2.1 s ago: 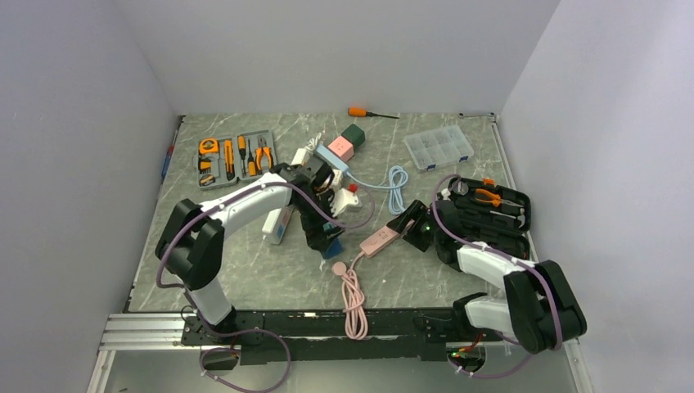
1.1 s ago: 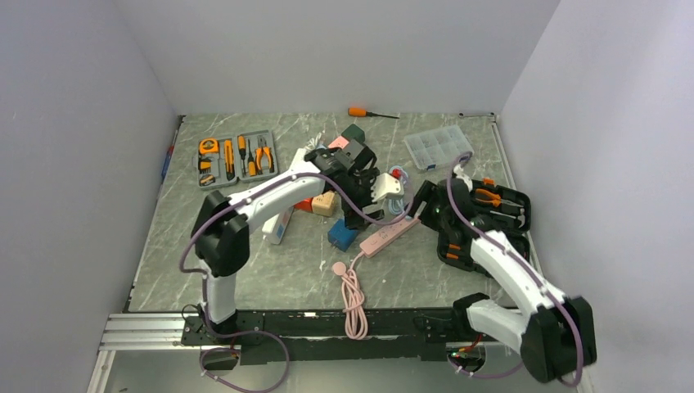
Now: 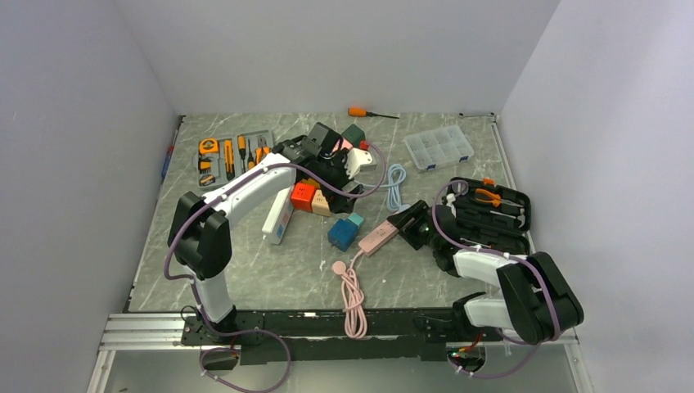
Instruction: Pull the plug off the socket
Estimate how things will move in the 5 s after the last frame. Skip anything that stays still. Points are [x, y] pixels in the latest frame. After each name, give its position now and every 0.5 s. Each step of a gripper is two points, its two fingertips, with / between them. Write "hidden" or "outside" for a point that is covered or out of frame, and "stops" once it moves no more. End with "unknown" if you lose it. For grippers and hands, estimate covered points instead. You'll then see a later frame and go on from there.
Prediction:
pink power strip: [386, 231] [382, 228] [374, 217] [373, 211] [379, 210] [384, 208] stops
coiled pink cord: [352, 299] [351, 296] [351, 284] [353, 280] [361, 285] [369, 291] [375, 295] stops
blue cube socket: [343, 235] [343, 233] [336, 229] [332, 227] stops
small teal plug: [356, 220] [357, 220] hidden hidden hidden hidden [338, 210] stops
light blue cord with plug: [396, 188] [393, 184] [389, 177] [387, 173] [386, 173] [385, 172] [384, 172] hidden hidden hidden hidden
robot's left gripper: [343, 186]/[352, 211] [344, 191]/[353, 216] [344, 194]/[353, 218] [342, 196]/[351, 220] [339, 199]/[348, 223] [350, 177]/[349, 208] [373, 177]/[367, 206] [383, 168]/[378, 197] [380, 177]/[380, 178] stops
robot's right gripper: [390, 217]/[400, 229] [384, 214]/[396, 225] [380, 203]/[387, 208] [369, 200]/[382, 210] [376, 195]/[380, 198] [386, 199]/[392, 201] [390, 198]/[396, 198] [386, 193]/[391, 193] [388, 193]/[395, 193] [389, 193]/[395, 193] [376, 193]/[386, 195]

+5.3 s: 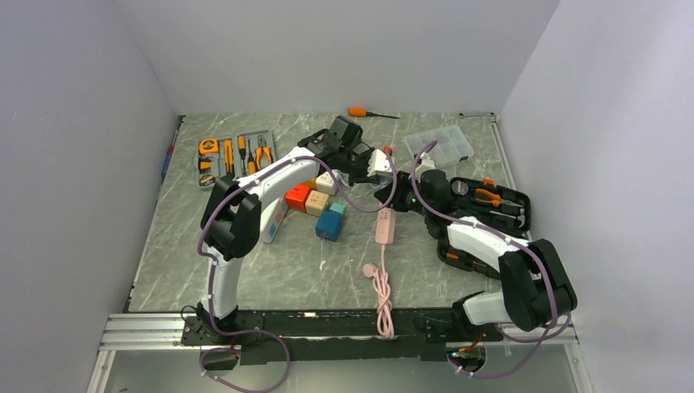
pink power strip: [387, 210] [387, 203] [407, 215] [410, 218] [396, 211] [386, 206] [386, 204] [389, 199] [395, 200] [407, 207] [415, 209]
coiled pink cord: [382, 297] [385, 292] [396, 296] [403, 296] [405, 291] [407, 287] [407, 283] [408, 280] [409, 280] stops
light blue cord with plug: [380, 182] [376, 177] [394, 177] [393, 180] [374, 183] [360, 186] [358, 186] [354, 190] [355, 191] [366, 187] [371, 184]
pink cube adapter: hidden hidden [348, 150] hidden hidden hidden hidden hidden hidden [345, 170] [346, 170]
dark green cube adapter: hidden [351, 136] [355, 134] hidden hidden hidden hidden hidden [362, 157] hidden hidden
tan cube adapter: [318, 202] [316, 203] [317, 204] [316, 207] [313, 210] [311, 212] [309, 214] stops
white cube adapter: [326, 183] [326, 183] [328, 184] [329, 187] [327, 191] [326, 193] stops
robot's left gripper: [379, 182]/[379, 182] [375, 176]/[375, 177] [352, 151]/[352, 151] [369, 166]/[365, 195] [372, 161]/[360, 190] [369, 181]/[354, 207] [362, 189]/[361, 191] [361, 188]/[358, 192] [359, 204]/[356, 208] [376, 183]/[374, 187] [391, 178]/[390, 182]
robot's right gripper: [377, 193]/[383, 194] [377, 190]/[383, 191] [420, 207]/[427, 211] [396, 193]/[402, 194] [370, 196]/[376, 192] [364, 200]/[369, 194] [367, 196]/[372, 190] [365, 194]/[370, 189] [387, 182]/[394, 179] [407, 192]/[419, 195] [417, 173]/[441, 186]

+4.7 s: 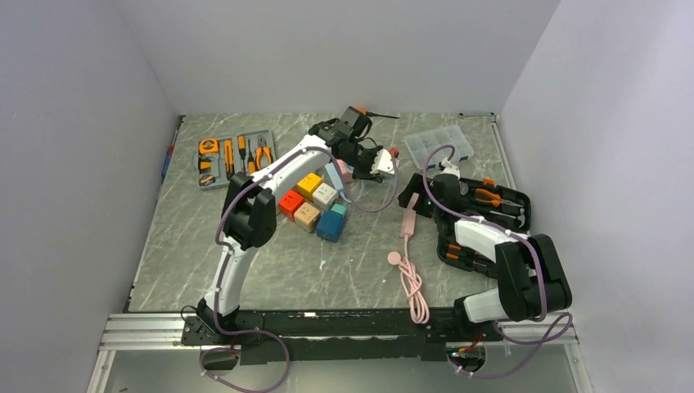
blue cube socket: [331, 226] [331, 226] [331, 226] [331, 226] [331, 226] [334, 226] hidden hidden [344, 238] [339, 247] [336, 252]
small teal plug: [338, 210] [338, 210] [338, 210] [338, 210] hidden hidden hidden hidden [331, 224] [321, 235] [317, 243]
robot's left gripper: [384, 178]/[383, 182] [397, 184]/[396, 188] [394, 186]/[391, 212] [310, 128]/[325, 150] [236, 157]/[260, 172] [236, 173]/[260, 186] [244, 175]/[266, 188] [247, 181]/[267, 197] [244, 177]/[263, 210] [279, 219]/[277, 255] [312, 208]/[303, 239]
robot's right gripper: [401, 196]/[425, 204] [425, 163]/[449, 175] [425, 174]/[450, 187] [376, 188]/[405, 191] [317, 219]/[346, 213] [322, 225]/[348, 219] [352, 245]/[371, 239] [354, 248]/[371, 241] [341, 249]/[355, 235] [338, 267]/[346, 249] [334, 271]/[339, 253]

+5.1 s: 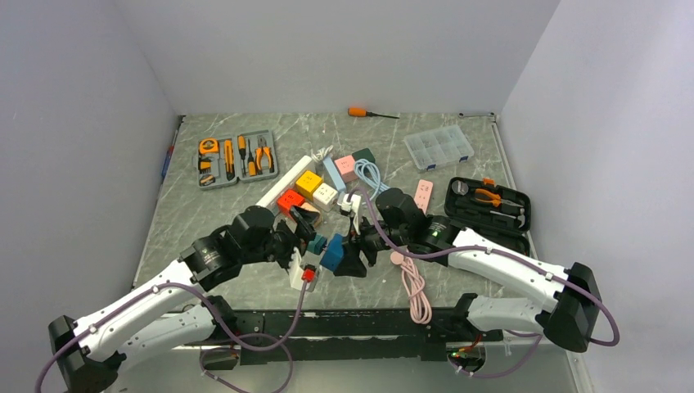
blue cube socket: [335, 253] [334, 252] [334, 251] [338, 252] [348, 252] [360, 250] [372, 247] [378, 247] stops
small teal plug: [317, 245] hidden hidden hidden hidden hidden hidden hidden hidden hidden [362, 266]
robot's left gripper: [319, 215]/[309, 244] [327, 227]/[320, 243] [324, 229]/[320, 236] [319, 224]/[316, 232] [299, 226]/[295, 233] [290, 226]/[287, 233] [317, 257]/[312, 264] [345, 267]/[340, 273] [358, 272]/[353, 278] [357, 264]/[338, 290] [310, 176]/[316, 209]
robot's right gripper: [334, 271]/[339, 253] [332, 271]/[338, 253] [332, 270]/[338, 252] [335, 265]/[343, 249] [348, 274]/[358, 260] [362, 264]/[378, 255] [369, 253]/[388, 249] [365, 249]/[395, 245] [362, 234]/[392, 230] [373, 226]/[403, 225] [374, 211]/[405, 210]

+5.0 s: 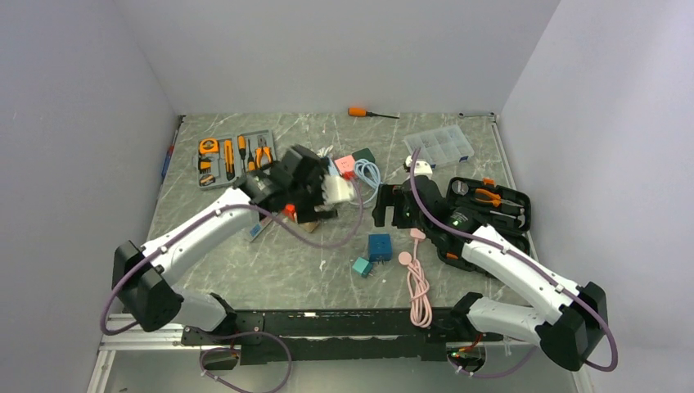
light blue cord with plug: [377, 183] [377, 183] [375, 179] [373, 161] [369, 151] [369, 151] [369, 152] stops
light blue power strip: [335, 176] [335, 176] [335, 176] [334, 180] [332, 180] [332, 180] [332, 181] [332, 181] [334, 187] [335, 191] [333, 194]
pink cube adapter: [346, 167] [346, 167] [346, 167] [339, 165] [335, 164] [335, 164] [335, 164] [335, 165] [337, 171] [338, 175] [335, 177]
dark green cube adapter: [363, 157] [363, 157] [362, 156] [346, 149] [338, 147] [337, 147] [337, 147] [337, 147] [339, 152] [338, 155] [333, 158]
long white power strip: [276, 198] [276, 198] [274, 198] [259, 219] [257, 227] [257, 227] [256, 227] [255, 227] [253, 231] [251, 235] [248, 239]
red cube adapter: [291, 203] [291, 203] [288, 202] [274, 222] [272, 230] [272, 230] [272, 230] [271, 230] [269, 234] [267, 239] [263, 245]
tan cube adapter: [307, 217] [307, 217] [305, 216] [291, 237] [289, 246] [288, 246] [288, 246] [288, 246] [286, 250] [283, 255] [279, 262]
yellow cube adapter: hidden [309, 184] [307, 184] [294, 202] [292, 210] [292, 211] [291, 210] [290, 209] [289, 214] [288, 219] [285, 225]
white cube adapter: hidden [324, 196] [323, 195] [311, 215] [309, 224] [309, 225] [309, 224] [308, 223] [307, 228] [305, 234] [302, 241]
robot's left gripper: [314, 179]/[319, 212] [270, 167]/[288, 190] [277, 181]/[283, 188] [264, 201]/[270, 207] [256, 191]/[275, 211] [283, 144]/[303, 160] [301, 164]/[315, 173] [309, 167]/[314, 170] [312, 177]/[314, 179] [314, 184]/[316, 186] [312, 189]/[313, 191]
robot's right gripper: [375, 212]/[406, 211] [372, 206]/[404, 204] [371, 209]/[403, 206] [367, 209]/[397, 206] [354, 193]/[384, 192] [352, 182]/[376, 192] [357, 184]/[379, 196] [358, 180]/[377, 191] [356, 179]/[372, 195] [352, 178]/[363, 194] [347, 172]/[361, 193]

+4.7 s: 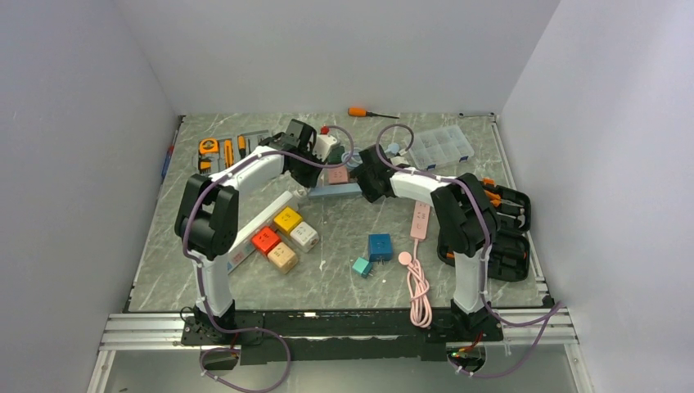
pink cube adapter: [337, 175] [333, 179] [333, 181] [331, 183] [328, 185] [327, 185] [328, 185] [328, 182] [328, 178] [327, 174] [327, 170]
dark green cube adapter: [336, 155] [331, 160] [331, 160] hidden hidden [316, 166] stops
long white power strip: [250, 236] [246, 241] [245, 241] [244, 243] [243, 248] stops
red cube adapter: [266, 240] [260, 249] [259, 249] [258, 252] [256, 256] stops
tan cube adapter: [282, 257] [277, 266] [276, 267] [275, 270] [272, 275] [270, 279] [269, 283] [270, 283] [271, 282] stops
yellow cube adapter: [287, 220] [283, 228] [282, 229] [281, 232] [280, 237] stops
white cube adapter: [304, 236] [300, 245] [299, 245] [298, 248] [296, 254] [295, 259] [295, 265] [295, 264] [296, 262] stops
robot's left gripper: [314, 185]/[316, 186] [310, 191]/[312, 193] [310, 192]/[311, 194] [308, 195]/[310, 197] [308, 199]/[310, 200] [305, 198]/[311, 202] [282, 161]/[303, 173] [283, 179]/[294, 206] [295, 200]/[305, 223] [300, 204]/[309, 217] [303, 208]/[311, 219]
robot's right gripper: [352, 178]/[363, 193] [345, 176]/[361, 198] [351, 192]/[368, 213] [342, 181]/[357, 202] [344, 189]/[352, 200] [342, 188]/[347, 195] [343, 186]/[347, 193] [337, 168]/[341, 174] [332, 161]/[335, 166] [332, 155]/[335, 158] [329, 147]/[331, 150]

